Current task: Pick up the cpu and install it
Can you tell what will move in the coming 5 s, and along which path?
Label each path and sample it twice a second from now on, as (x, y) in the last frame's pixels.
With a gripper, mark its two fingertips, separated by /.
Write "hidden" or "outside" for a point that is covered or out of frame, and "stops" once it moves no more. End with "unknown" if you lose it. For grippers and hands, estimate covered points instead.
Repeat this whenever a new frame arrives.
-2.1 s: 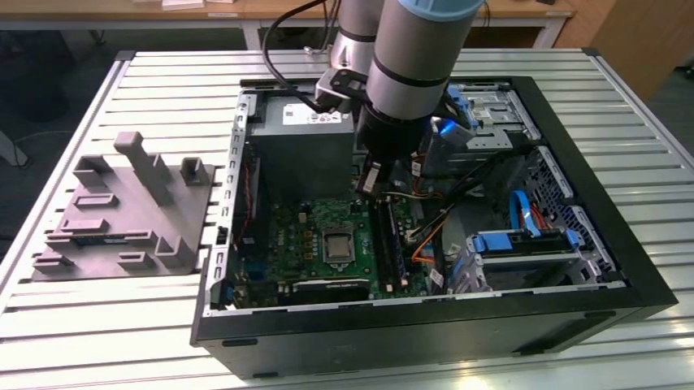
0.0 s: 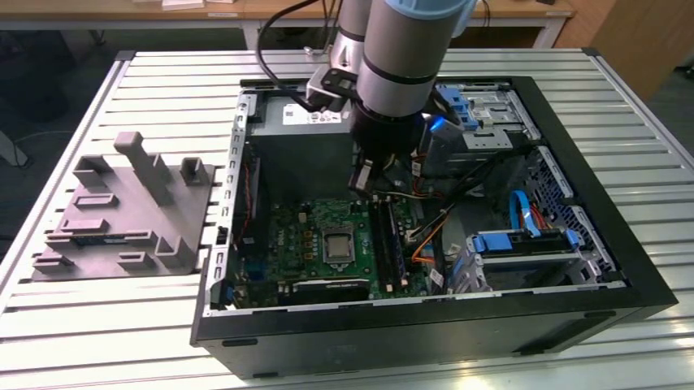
gripper: (365, 196)/(365, 197) (365, 200)/(364, 201) (364, 203)/(364, 203) (364, 203)/(364, 203) (364, 203)/(364, 203) (364, 204)/(364, 204) (363, 205)/(363, 205) (363, 208)/(363, 208) (364, 209)/(364, 210) stops

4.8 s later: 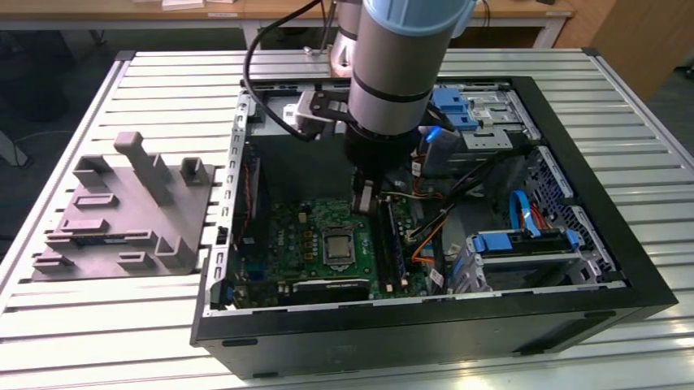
gripper: (363, 213)/(363, 214) (363, 216)/(363, 216) (363, 217)/(363, 217) (363, 219)/(363, 219) (363, 224)/(363, 225) (362, 228)/(362, 228) (363, 233)/(363, 233) (364, 239)/(364, 240) (364, 243)/(364, 243) stops

